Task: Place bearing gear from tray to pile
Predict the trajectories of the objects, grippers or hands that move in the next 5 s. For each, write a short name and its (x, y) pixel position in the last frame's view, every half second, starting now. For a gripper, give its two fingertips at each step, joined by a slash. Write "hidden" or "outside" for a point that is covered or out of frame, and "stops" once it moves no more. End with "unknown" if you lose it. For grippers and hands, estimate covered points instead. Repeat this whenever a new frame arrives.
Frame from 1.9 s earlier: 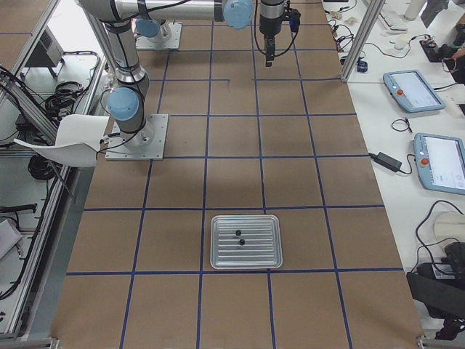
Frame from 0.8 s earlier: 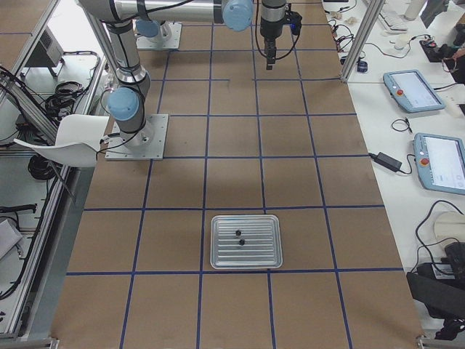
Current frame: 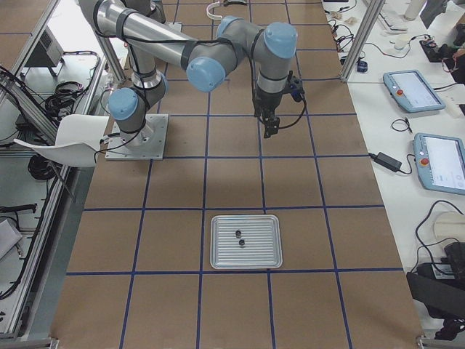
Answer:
small black bearing gear: (242, 242) (242, 242) (242, 242) (242, 242) (242, 242) hidden hidden hidden (258, 190) (264, 132) (265, 91)
robot's right gripper: (257, 124)/(266, 144) (243, 183)/(260, 202) (238, 227)/(260, 238) (241, 236)/(265, 240) (235, 241)/(257, 243) (236, 243)/(253, 245) (242, 246)/(248, 246) (245, 230)/(252, 232) (256, 177)/(263, 179) (263, 122)/(269, 125) (263, 82)/(267, 85)

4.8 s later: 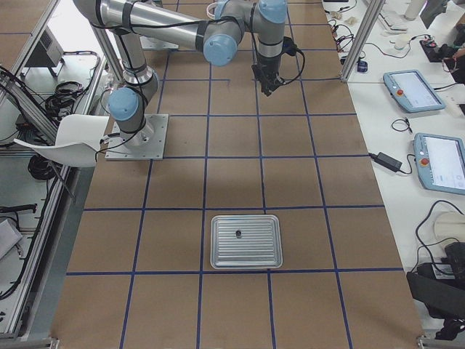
small black bearing gear: (267, 94) (261, 85) (254, 76) (248, 76) (246, 81) stops
robot's left gripper: outside outside outside outside outside (247, 12)/(246, 20) (249, 49)/(250, 58) (250, 63)/(251, 74) (248, 69)/(250, 80) (248, 73)/(249, 84) (247, 77)/(247, 86)
robot's right gripper: (265, 94)/(269, 97) (260, 68)/(263, 71) (256, 64)/(257, 68) (245, 75)/(247, 79) (246, 71)/(251, 82) (248, 80)/(261, 92) (243, 124)/(259, 137) (233, 197)/(250, 212) (233, 224)/(249, 239) (233, 230)/(246, 242) (235, 232)/(240, 236)

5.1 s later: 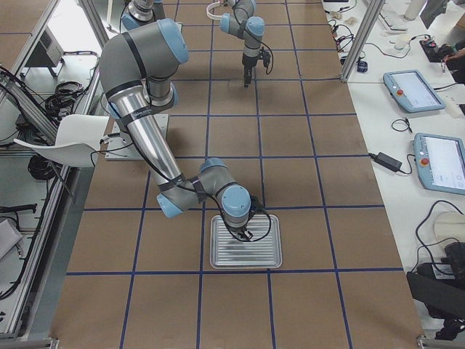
small black bearing gear: hidden hidden (269, 145) (268, 123) (267, 81) (260, 73) (252, 71) (250, 79) stops
robot's left gripper: (246, 78)/(247, 87) (245, 80)/(245, 86) (246, 79)/(246, 82) (254, 56)/(254, 58) (255, 24)/(254, 26) (241, 10)/(241, 12) (233, 15)/(233, 17) (244, 5)/(242, 11) outside/(254, 7) (259, 9)/(257, 19) (251, 37)/(251, 47)
robot's right gripper: (235, 232)/(240, 236) (244, 209)/(249, 213) (263, 157)/(269, 160) (269, 121)/(274, 124) (267, 78)/(271, 82) (261, 61)/(262, 64) (252, 70)/(252, 73) (251, 70)/(254, 76) (266, 48)/(270, 61) (272, 47)/(272, 62) (264, 57)/(266, 72)

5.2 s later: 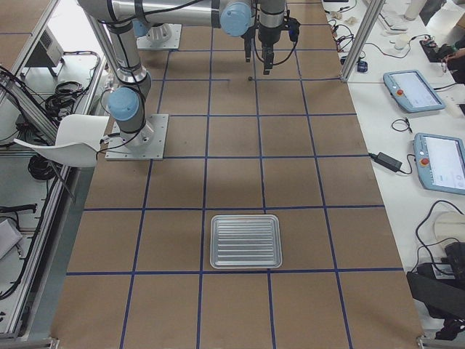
robot's left gripper: (248, 52)/(248, 63) (247, 71)/(247, 81) (251, 74)/(251, 85) (251, 79)/(251, 84) (251, 80)/(251, 84) (251, 78)/(251, 85) (251, 79)/(251, 85) (251, 81)/(251, 83) (253, 77)/(253, 78) (261, 54)/(261, 55) (259, 20)/(259, 21)

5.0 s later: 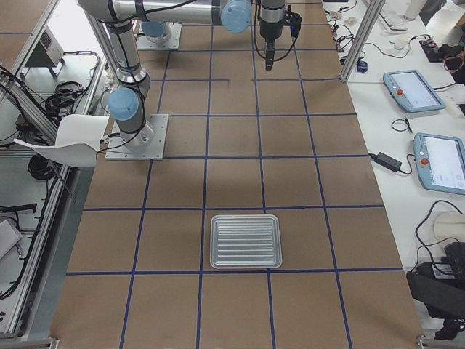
robot's left gripper: (260, 22)/(260, 23) (247, 1)/(246, 2) (235, 5)/(234, 6) (230, 8)/(229, 9) (228, 12)/(228, 13) (233, 11)/(232, 14) (243, 1)/(240, 7) outside/(255, 6) (255, 1)/(253, 11) outside outside

